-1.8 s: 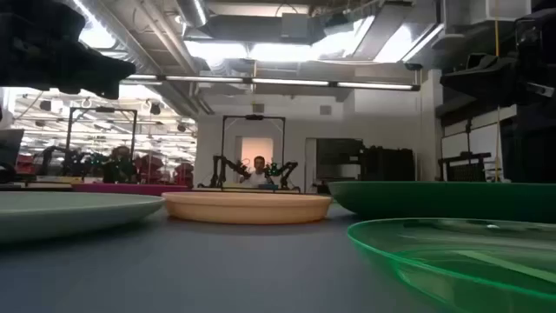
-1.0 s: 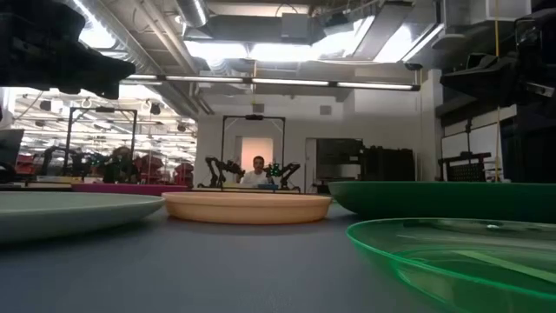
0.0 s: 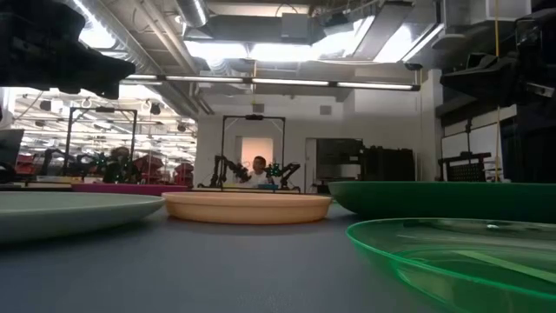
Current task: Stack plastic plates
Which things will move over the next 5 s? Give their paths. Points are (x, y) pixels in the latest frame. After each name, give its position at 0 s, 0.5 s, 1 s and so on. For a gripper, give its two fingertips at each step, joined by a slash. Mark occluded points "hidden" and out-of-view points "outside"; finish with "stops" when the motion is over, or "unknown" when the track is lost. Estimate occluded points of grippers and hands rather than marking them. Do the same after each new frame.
robot's left gripper: (133, 68)/(133, 68) (139, 72)/(139, 72) (151, 83)/(149, 72) (154, 73)/(152, 56) (184, 65)/(187, 49) (256, 70)/(266, 59) (321, 103)/(335, 92) (336, 156)/(353, 147) (335, 169)/(353, 161) (327, 178)/(346, 171) (322, 183)/(342, 176)

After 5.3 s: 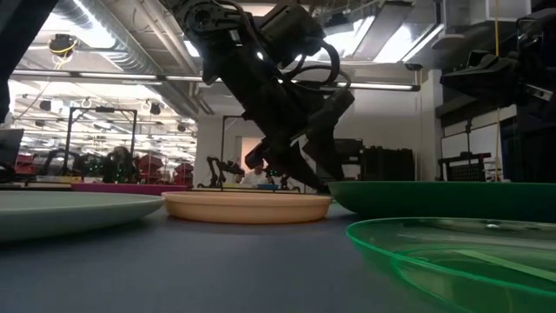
dark green plate: (453, 200) (453, 199) (452, 200) (449, 200) (438, 199) (445, 174) (434, 94) (382, 57) (265, 67) (158, 70) (99, 80)
peach plate: (247, 208) (243, 184) (240, 195) (236, 204) stops
robot's left gripper: (320, 186)/(340, 179) (325, 204)/(345, 197) (333, 200)/(347, 194) (338, 197)/(345, 193) (346, 191)/(346, 191) (350, 175)/(350, 174) (344, 134)/(345, 134) (304, 118)/(304, 117) (250, 92)/(250, 91) (179, 87)/(179, 86) (93, 91)/(93, 91)

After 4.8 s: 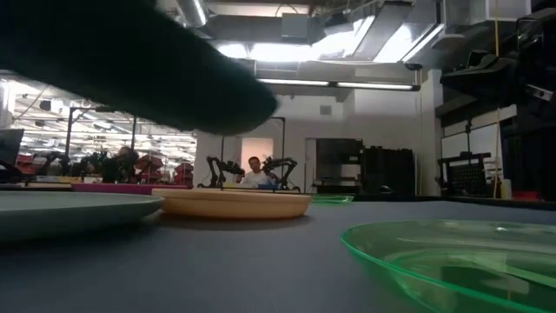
dark green plate: (109, 59) (79, 122) (62, 162) (56, 181) (52, 186) stops
robot's left gripper: (117, 78)/(118, 77) (61, 117)/(61, 116) (30, 140)/(30, 140) (21, 164)/(21, 163) outside outside outside outside outside (24, 138)/(29, 124) (119, 80)/(121, 58)

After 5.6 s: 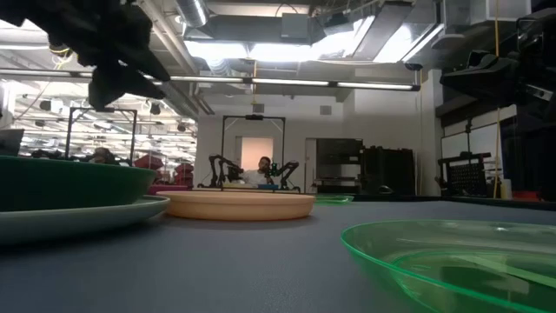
robot's left gripper: (166, 96)/(169, 81) (180, 110)/(185, 100) (181, 115)/(187, 108) (182, 114)/(188, 109) (174, 140)/(179, 138) (157, 173)/(161, 173) (149, 188)/(154, 190) (147, 194)/(151, 195) (147, 194)/(151, 195) (149, 194)/(149, 194) (144, 194)/(144, 194)

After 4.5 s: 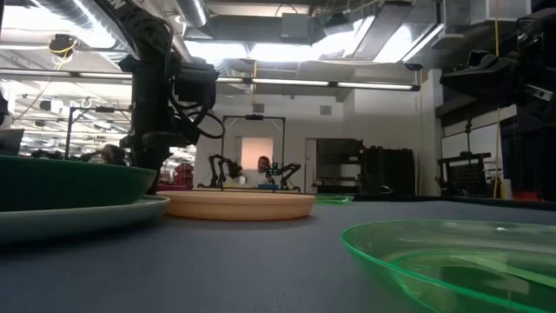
magenta plate: (130, 190) (130, 190) (145, 161) (143, 126) (97, 97) (58, 80) (38, 100) (34, 124) (39, 135) hidden hidden
robot's left gripper: (149, 194)/(149, 194) (144, 194)/(144, 194) (158, 157)/(158, 157) (168, 109)/(168, 109) (116, 76)/(116, 76) (59, 36)/(59, 36) outside outside outside outside outside

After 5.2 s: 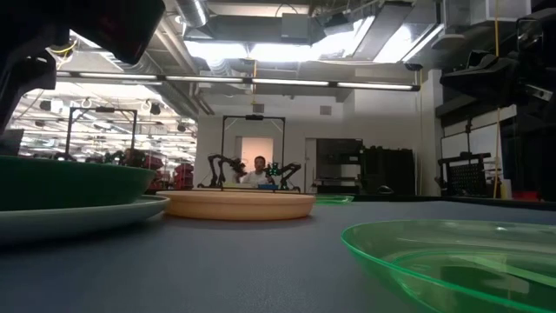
robot's left gripper: outside outside outside (88, 71)/(93, 52) (182, 102)/(190, 91) (215, 120)/(223, 113) (221, 143)/(228, 140) (218, 169)/(224, 168) (203, 189)/(209, 190) (195, 206)/(201, 207) (196, 206)/(200, 207)

